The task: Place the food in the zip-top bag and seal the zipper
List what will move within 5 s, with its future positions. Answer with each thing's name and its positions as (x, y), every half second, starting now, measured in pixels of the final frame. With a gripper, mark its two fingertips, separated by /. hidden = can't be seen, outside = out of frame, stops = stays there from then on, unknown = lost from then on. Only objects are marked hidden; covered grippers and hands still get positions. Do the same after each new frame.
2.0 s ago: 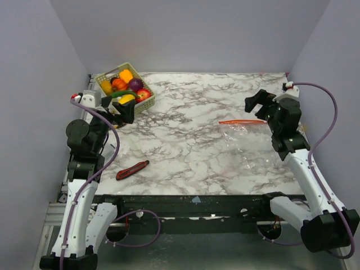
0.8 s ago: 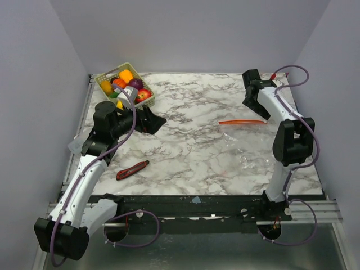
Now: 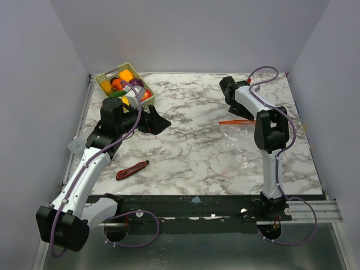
clear zip-top bag with orange zipper: (250, 145) (250, 145) (253, 146) (255, 147) (249, 146) (241, 144) (238, 144) (238, 144) (241, 143) (245, 142) (246, 143)
robot's left gripper: (158, 118)/(171, 122) (158, 118)/(171, 123) (159, 118)/(172, 123) (165, 121)/(177, 123) (197, 136)/(204, 133) (221, 130)/(228, 127) (227, 131)/(229, 130) (232, 131)/(232, 131) (232, 131)/(232, 131) (237, 121)/(237, 121) (231, 127)/(234, 126)
robot's right gripper: (240, 115)/(253, 121) (240, 119)/(249, 123) (244, 128)/(244, 128) (241, 122)/(241, 122) (233, 121)/(233, 121) (232, 125)/(232, 125) (233, 126)/(233, 126) (234, 128)/(246, 131) (242, 128)/(243, 128) (253, 134)/(253, 134) (258, 130)/(258, 130)

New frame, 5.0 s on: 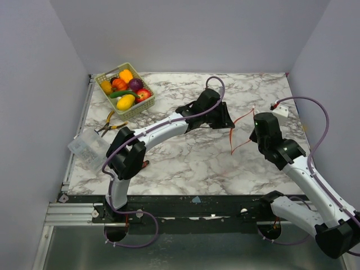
clear zip-top bag with orange zipper: (246, 143) (247, 144) (247, 144) (246, 144) (245, 145) (244, 145) (243, 146) (238, 148) stops
green basket of vegetables: (125, 91) (125, 91) (125, 91) (125, 91) (125, 91) (141, 101) (159, 121) (162, 126) stops
purple onion: (136, 84) (136, 84) (136, 84) hidden hidden hidden hidden (175, 127) stops
yellow mango: (125, 102) (125, 102) (125, 102) (125, 102) hidden (136, 117) (147, 136) (150, 141) stops
small orange pumpkin: (119, 84) (119, 84) (119, 84) (119, 84) (120, 84) (135, 93) (157, 110) hidden (162, 117) hidden hidden
robot's left gripper: (230, 127)/(234, 126) (197, 113)/(212, 115) (145, 87)/(161, 82) (144, 92)/(158, 86) (146, 99)/(160, 94) (157, 113)/(170, 107) (175, 142)/(190, 140) (170, 138)/(185, 139) (166, 119)/(182, 122) (165, 124)/(180, 126) (169, 126)/(179, 127)
robot's right gripper: (257, 130)/(257, 130) (256, 128)/(256, 128) (254, 127)/(254, 127) (250, 128)/(250, 128) (250, 128)/(250, 128) (248, 128)/(248, 128) (244, 130)/(244, 130) (235, 134)/(235, 134) stops

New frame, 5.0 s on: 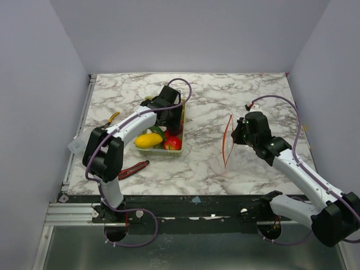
clear zip-top bag with orange zipper: (235, 148) (236, 147) (236, 145) (237, 142) (236, 141) (229, 143) (229, 143) (232, 143) (234, 143) stops
purple onion: (175, 128) (193, 123) (226, 136) (218, 138) (221, 137) (217, 129) (223, 138) (234, 153) (241, 161) (242, 162) (243, 163)
robot's left gripper: (169, 125)/(178, 127) (187, 122)/(195, 122) (220, 134)/(225, 135) (212, 137)/(219, 138) (213, 133)/(222, 135) (208, 126)/(219, 129) (209, 135)/(219, 138) (208, 140)/(223, 147) (205, 135)/(220, 142) (189, 126)/(205, 131) (149, 128)/(168, 131)
robot's right gripper: (233, 134)/(233, 134) (232, 131)/(232, 131) (230, 130)/(230, 130) (230, 127)/(230, 127) (227, 127)/(227, 127) (223, 125)/(223, 125) (225, 126)/(225, 126) (226, 127)/(226, 127) (227, 127)/(227, 127) (232, 128)/(232, 128) (233, 129)/(233, 129)

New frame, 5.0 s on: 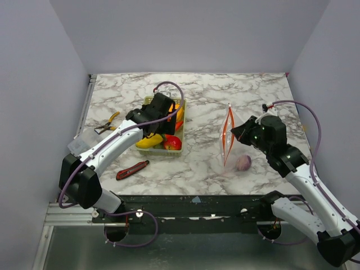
clear zip-top bag with orange zipper: (235, 142) (235, 142) (235, 142) (235, 142) (234, 142) (231, 141) (216, 132) (219, 133) stops
purple onion: (243, 163) (244, 163) (244, 164) (244, 164) (242, 163) (238, 161) (211, 153) (217, 157) (225, 151) (232, 144) (231, 151)
yellow mango: (148, 140) (148, 140) (149, 140) (152, 139) (172, 136) (210, 134) (223, 128) (222, 127) (216, 131) (210, 134) (210, 130)
robot's left gripper: (152, 127)/(170, 130) (140, 135)/(158, 142) (145, 135)/(159, 143) (146, 134)/(158, 141) (166, 133)/(177, 138) (212, 133)/(217, 132) (222, 128)/(221, 127) (218, 122)/(217, 131) (217, 125)/(220, 135) (204, 128)/(210, 134) (205, 124)/(215, 124)
robot's right gripper: (233, 129)/(233, 129) (233, 129)/(233, 129) (233, 130)/(233, 130) (233, 130)/(233, 130) (233, 130)/(233, 130) (229, 129)/(229, 129) (224, 121)/(224, 121) (221, 122)/(221, 122) (221, 121)/(221, 121) stops

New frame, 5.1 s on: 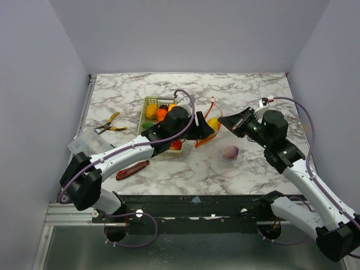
clear zip-top bag with orange zipper: (220, 133) (220, 132) (221, 133) (223, 134) (222, 136) (219, 133) (213, 132) (218, 134) (217, 131) (228, 127) (234, 124)
purple onion: (231, 152) (228, 148) (229, 147) (229, 147) (228, 148) (227, 147) hidden (220, 148) (211, 151) (228, 143) (238, 139)
yellow mango: (210, 129) (216, 138) (221, 146) (223, 147) (222, 149) (219, 147) (210, 145) (216, 147) (212, 148) (225, 142) (232, 137)
robot's left gripper: (202, 131)/(213, 131) (206, 128)/(217, 125) (197, 126)/(211, 127) (204, 141)/(212, 143) (216, 139)/(216, 139) (208, 134)/(214, 135) (216, 133)/(220, 134) (222, 135)/(222, 135) (217, 132)/(217, 132) (215, 128)/(217, 128) (181, 125)/(191, 125)
robot's right gripper: (219, 119)/(219, 119) (218, 122)/(218, 122) (221, 123)/(221, 123) (222, 124)/(222, 124) (220, 127)/(220, 127) (219, 119)/(219, 119) (219, 121)/(219, 121) (222, 121)/(222, 121) (218, 123)/(231, 124) (230, 123)/(230, 123) (226, 124)/(226, 124)

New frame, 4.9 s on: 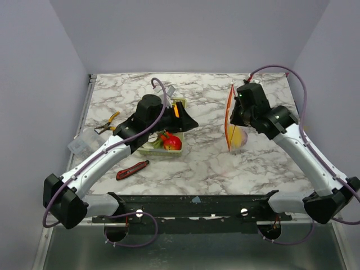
clear zip-top bag with orange zipper: (236, 123) (230, 125) (225, 125) (219, 125) (220, 125) (218, 126) (214, 125) (211, 124) (210, 123) (212, 122) (220, 121)
purple onion: (240, 138) (233, 142) hidden hidden hidden hidden hidden hidden hidden (212, 142) (218, 137)
yellow mango: (234, 137) (227, 138) (219, 138) (210, 138) (211, 138) (209, 138) (207, 139) (206, 140) (206, 139) (208, 138) (214, 134)
small orange pumpkin: hidden (162, 115) (162, 116) (163, 118) (164, 119) (164, 118) (190, 115) (205, 113) stops
robot's left gripper: (189, 125)/(198, 125) (164, 132)/(178, 132) (155, 130)/(169, 127) (159, 110)/(173, 109) (159, 116)/(168, 116) (159, 114)/(168, 113) (182, 111)/(188, 111) (203, 115)/(206, 116) (199, 114)/(206, 114) (194, 110)/(204, 112) (197, 112)/(205, 114)
robot's right gripper: (231, 117)/(231, 117) (226, 120)/(226, 120) (226, 124)/(226, 124) (227, 123)/(227, 123) (228, 124)/(228, 124) (226, 125)/(226, 125) (221, 123)/(221, 123) (209, 122)/(209, 122) (211, 123)/(211, 123) (210, 114)/(210, 114) (230, 116)/(230, 116)

